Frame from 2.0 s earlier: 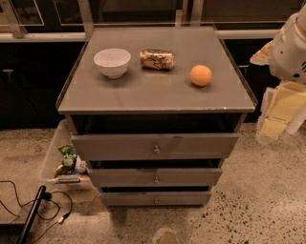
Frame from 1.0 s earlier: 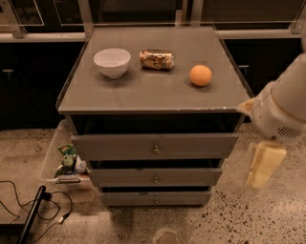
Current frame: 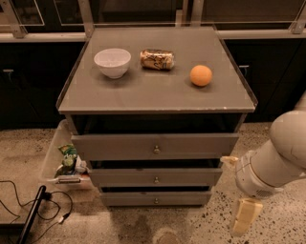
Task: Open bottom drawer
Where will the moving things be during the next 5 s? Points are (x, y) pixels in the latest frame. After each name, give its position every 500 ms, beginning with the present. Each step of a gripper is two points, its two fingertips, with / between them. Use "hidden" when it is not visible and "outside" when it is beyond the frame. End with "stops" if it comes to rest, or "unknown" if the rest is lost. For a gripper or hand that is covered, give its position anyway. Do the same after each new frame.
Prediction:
robot gripper with yellow fingers: (221, 159)/(236, 234) (216, 169)/(228, 239) (211, 179)/(220, 239) (208, 183)/(218, 240) (205, 187)/(215, 240) (199, 185)/(208, 234) (195, 185)/(204, 231) (192, 187)/(201, 230) (190, 188)/(197, 230) (187, 188)/(194, 228) (184, 187)/(190, 225)

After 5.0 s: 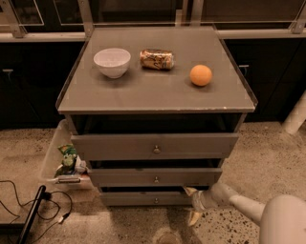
gray drawer with brass knob: (155, 179) (155, 179) (155, 179) (155, 179) (155, 180) (155, 182) (155, 183) (155, 183) (155, 185) (156, 188) (156, 192)
robot gripper with yellow fingers: (184, 187)/(190, 225) (184, 187)/(189, 222) (183, 187)/(186, 217) (182, 188)/(184, 212) (181, 189)/(182, 208) (181, 190)/(182, 207) (181, 192)/(181, 205) (180, 192)/(181, 205) (181, 194)/(182, 208) (182, 197)/(183, 211) (184, 201)/(184, 215)

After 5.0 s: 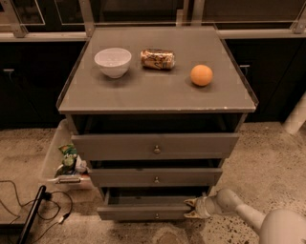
gray drawer with brass knob: (156, 192) (155, 194) (155, 194) (156, 196) (156, 199) (156, 202) (155, 205) (156, 206) (156, 207) (156, 208) (155, 210)
robot gripper with yellow fingers: (184, 201)/(184, 215) (185, 204)/(185, 218) (185, 203)/(186, 221) (185, 204)/(188, 227) (186, 207)/(190, 233) (188, 212)/(189, 228) (188, 216)/(189, 230) (188, 217)/(190, 231) (189, 217)/(190, 232) (190, 218)/(194, 238) (190, 218)/(197, 242)

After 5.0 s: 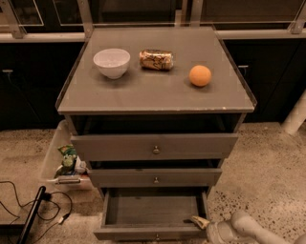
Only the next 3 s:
gray drawer with brass knob: (155, 210) (156, 213) (156, 215) (156, 217) stops
robot gripper with yellow fingers: (190, 218)/(197, 242) (191, 222)/(196, 242) (191, 226)/(195, 242) (192, 228)/(195, 242) (192, 225)/(197, 242) (192, 221)/(199, 242) (191, 213)/(200, 242)

